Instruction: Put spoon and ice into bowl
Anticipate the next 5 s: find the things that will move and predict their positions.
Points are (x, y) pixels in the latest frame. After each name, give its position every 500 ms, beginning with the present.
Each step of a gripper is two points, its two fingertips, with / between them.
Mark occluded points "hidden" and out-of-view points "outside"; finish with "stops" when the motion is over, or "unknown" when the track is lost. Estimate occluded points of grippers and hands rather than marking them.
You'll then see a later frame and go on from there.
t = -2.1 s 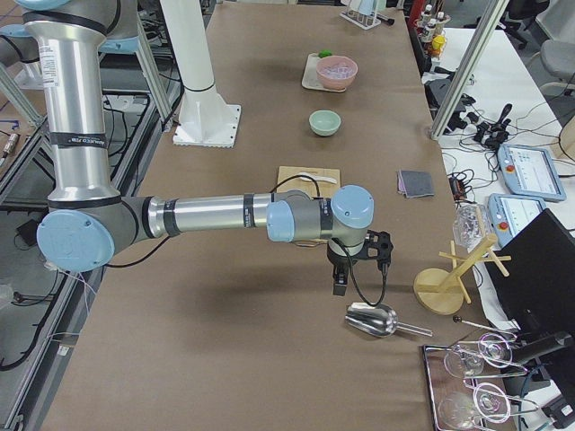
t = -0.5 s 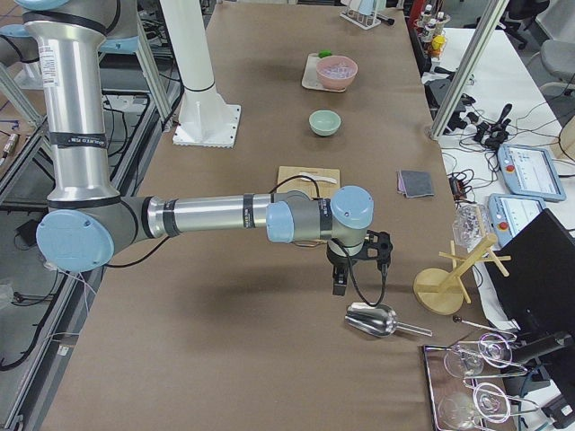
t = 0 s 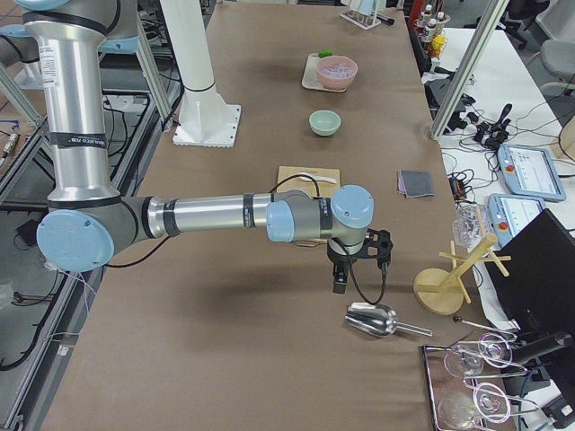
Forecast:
robot's left gripper: outside outside outside outside outside outside outside (343, 3)/(340, 8) (345, 12)/(341, 16) (344, 28)/(341, 33) (340, 48)/(337, 54)
robot's right gripper: (340, 256)/(338, 287) (339, 255)/(338, 285) (339, 254)/(338, 285) (339, 254)/(338, 284) (340, 252)/(339, 283) (341, 249)/(340, 280) (346, 240)/(348, 270) (350, 228)/(353, 258) (348, 216)/(351, 244) (344, 189)/(345, 214) (340, 171)/(340, 194)

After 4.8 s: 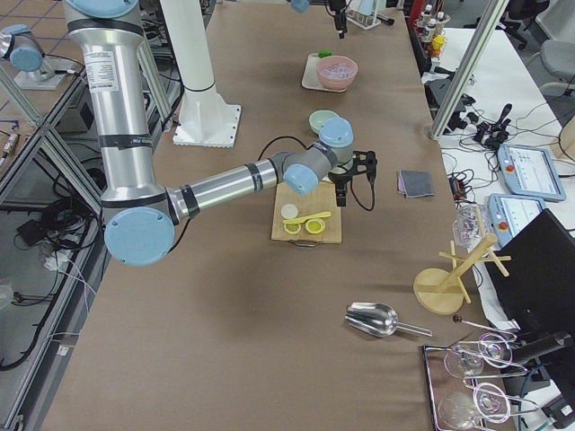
robot's left gripper: (343, 39)/(340, 44) (336, 58)/(332, 64) (334, 65)/(331, 69) (333, 67)/(331, 72) (334, 69)/(331, 74) (335, 70)/(333, 75) stops
robot's right gripper: (341, 176)/(341, 199) (338, 167)/(338, 189) (337, 166)/(338, 187) (338, 164)/(338, 186) stops

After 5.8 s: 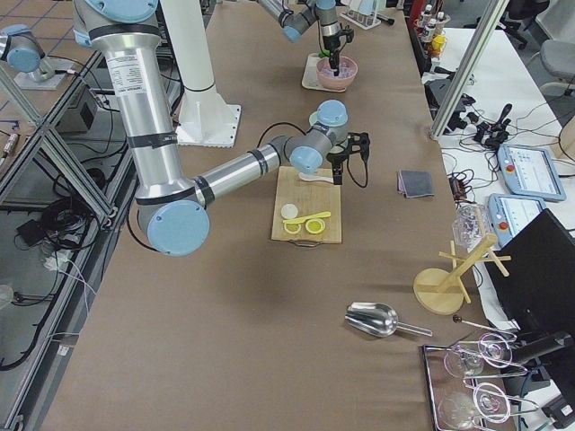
white spoon: (316, 178) (316, 178) (316, 178) (317, 177) (318, 176) (319, 175) (318, 177) (322, 168) (327, 159) (331, 150) (333, 134)
clear ice cube: (334, 75) (340, 65) (346, 56) (346, 58) (347, 60) (347, 62) (347, 62) hidden hidden hidden hidden
robot's left gripper: (336, 74)/(335, 76) (340, 64)/(339, 65) (347, 55)/(346, 56) (349, 58)/(349, 58) (346, 62)/(346, 63) (346, 63)/(346, 63) (346, 63)/(346, 64) (346, 63)/(346, 64) (345, 65)/(345, 66) (334, 92)/(333, 93) (329, 110)/(328, 112)
robot's right gripper: (339, 162)/(339, 183) (339, 161)/(339, 182) (332, 162)/(333, 183) (321, 171)/(322, 189) (320, 174)/(322, 190) (322, 168)/(323, 184) (323, 173)/(323, 184) (323, 178)/(323, 181) (330, 170)/(330, 173) (338, 150)/(338, 154) (342, 132)/(342, 135)

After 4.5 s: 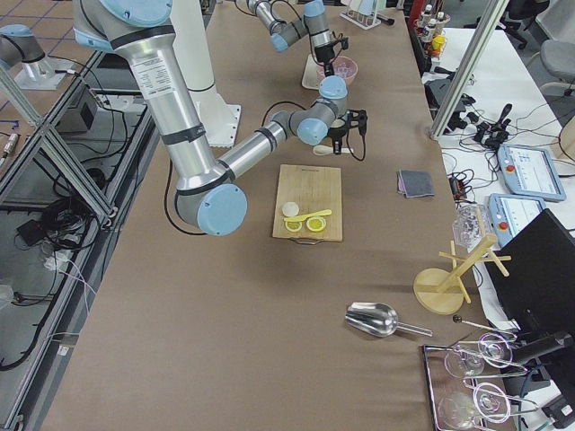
white spoon: (332, 150) (334, 133) (336, 116) (336, 112) (336, 110) (333, 113) (329, 119) stops
robot's left gripper: (333, 93)/(333, 95) (328, 111)/(328, 113) (322, 114)/(321, 117) (324, 92)/(322, 98) (340, 60)/(337, 65) (346, 48)/(343, 51) (349, 43)/(346, 47) (353, 32)/(350, 38) (356, 6)/(350, 14) outside outside
robot's right gripper: (338, 149)/(338, 153) (342, 131)/(342, 134) (342, 117)/(342, 120) (344, 109)/(344, 112) (346, 107)/(346, 110) (344, 113)/(344, 116) (339, 105)/(338, 116) (329, 100)/(331, 117) (332, 140)/(337, 156) (355, 171)/(355, 190) (355, 228)/(358, 252)

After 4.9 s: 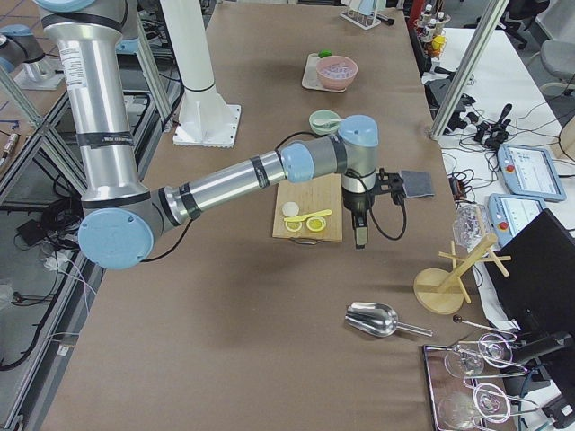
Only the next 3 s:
robot's right gripper: (356, 219)/(360, 243) (340, 260)/(339, 290) (340, 280)/(339, 310) (342, 271)/(339, 302) (335, 265)/(332, 296) stops

